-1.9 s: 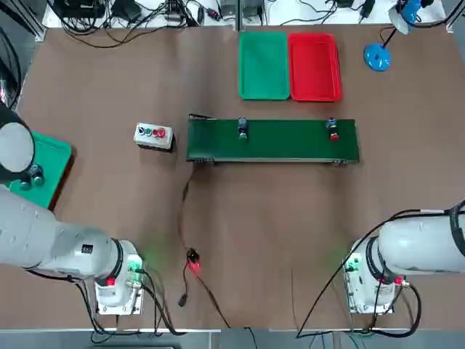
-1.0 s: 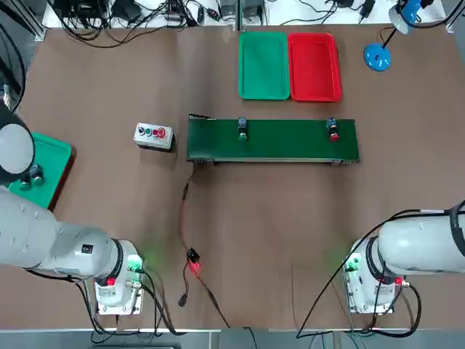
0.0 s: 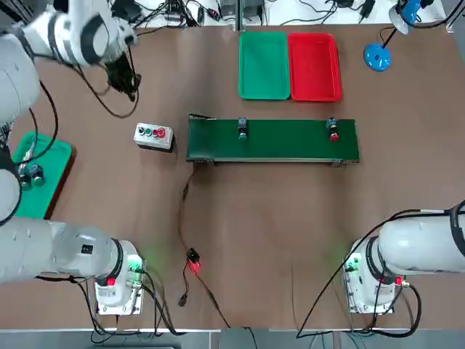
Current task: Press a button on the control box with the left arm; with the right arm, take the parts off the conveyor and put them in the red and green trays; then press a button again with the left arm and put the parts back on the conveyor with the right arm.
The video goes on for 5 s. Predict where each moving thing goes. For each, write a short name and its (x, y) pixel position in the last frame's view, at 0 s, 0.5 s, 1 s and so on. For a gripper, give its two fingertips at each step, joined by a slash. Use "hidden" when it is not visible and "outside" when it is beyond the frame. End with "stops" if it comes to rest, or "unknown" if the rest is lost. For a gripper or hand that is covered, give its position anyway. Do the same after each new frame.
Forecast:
left gripper: (132, 100)/(134, 99) (142, 124)/(145, 123) (147, 129)/(150, 128) (149, 131)/(152, 130) (150, 132)/(153, 131) (153, 132)/(155, 132) (153, 133)/(156, 132) (153, 133)/(156, 132) (152, 123)/(155, 122) (131, 73)/(144, 70) outside

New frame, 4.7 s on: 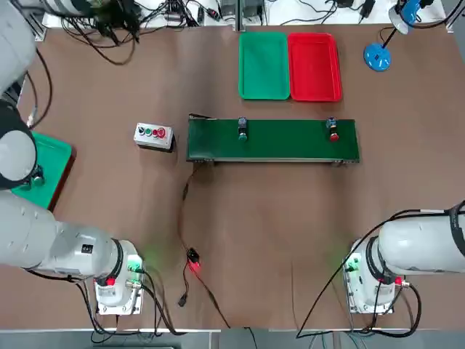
red push-button part: (332, 129) (332, 129) (332, 129) (332, 129) (332, 129) (332, 129) (332, 129) (332, 129) (328, 119) (319, 83) (320, 70)
right gripper: outside outside (328, 65)/(349, 65) (327, 100)/(347, 100) (326, 121)/(345, 121) (323, 122)/(341, 121) (326, 127)/(338, 126) (327, 127)/(336, 126) (324, 117)/(333, 116) (315, 82)/(323, 81) (316, 68)/(325, 68)

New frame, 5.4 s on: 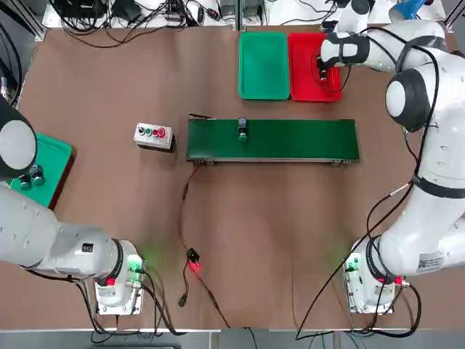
green push-button part: (243, 129) (243, 129) (243, 129) (243, 129) (243, 129) (243, 129) (243, 129) (243, 129) (243, 129) (246, 120) (263, 90)
right gripper: (318, 74)/(327, 73) (312, 72)/(323, 71) (295, 66)/(314, 64) (273, 75)/(294, 74) (248, 102)/(269, 103) (236, 119)/(255, 120) (234, 125)/(253, 126) (237, 127)/(249, 127) (238, 128)/(247, 128) (242, 118)/(250, 118) (259, 88)/(268, 88)

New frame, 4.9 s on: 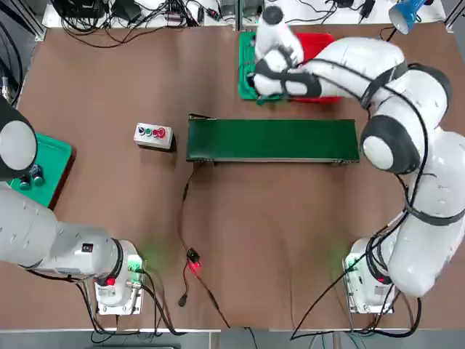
green push-button part: (259, 94) (279, 74) (274, 76) (272, 77) hidden hidden (272, 77) stops
left gripper: outside outside outside outside outside outside outside outside outside (99, 31)/(102, 29) (122, 84)/(125, 83)
right gripper: (255, 92)/(264, 92) (275, 73)/(283, 73) (270, 74)/(279, 74) (268, 75)/(277, 75) (268, 75)/(277, 75) (268, 75)/(278, 75) (276, 58)/(293, 58) (300, 24)/(319, 27) outside outside outside

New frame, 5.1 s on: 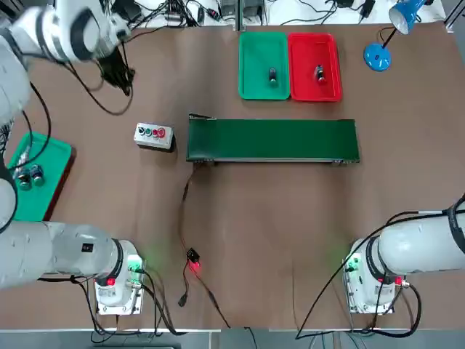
left gripper: (126, 95)/(129, 94) (139, 123)/(142, 122) (145, 129)/(148, 128) (146, 131)/(149, 130) (147, 132)/(150, 132) (146, 124)/(149, 123) (124, 65)/(137, 64) outside outside outside outside

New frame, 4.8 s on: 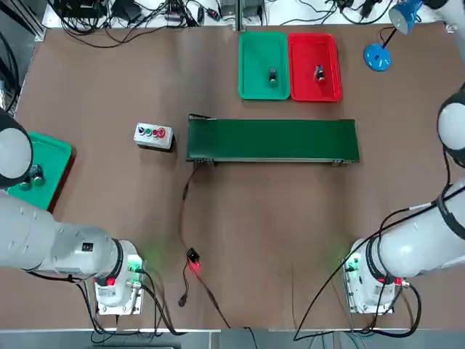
red push-button part: (320, 73) (320, 73) (320, 74) (320, 75) (320, 75) (320, 75) (320, 75) (319, 75) (322, 67) (328, 84) (336, 106)
right gripper: (340, 7)/(361, 7) (323, 32)/(344, 31) (319, 47)/(338, 47) (314, 62)/(331, 64) (311, 72)/(327, 73) (311, 72)/(327, 73) (311, 73)/(327, 73) (314, 74)/(323, 73) (317, 66)/(326, 65) (324, 82)/(333, 80) (330, 104)/(339, 102)

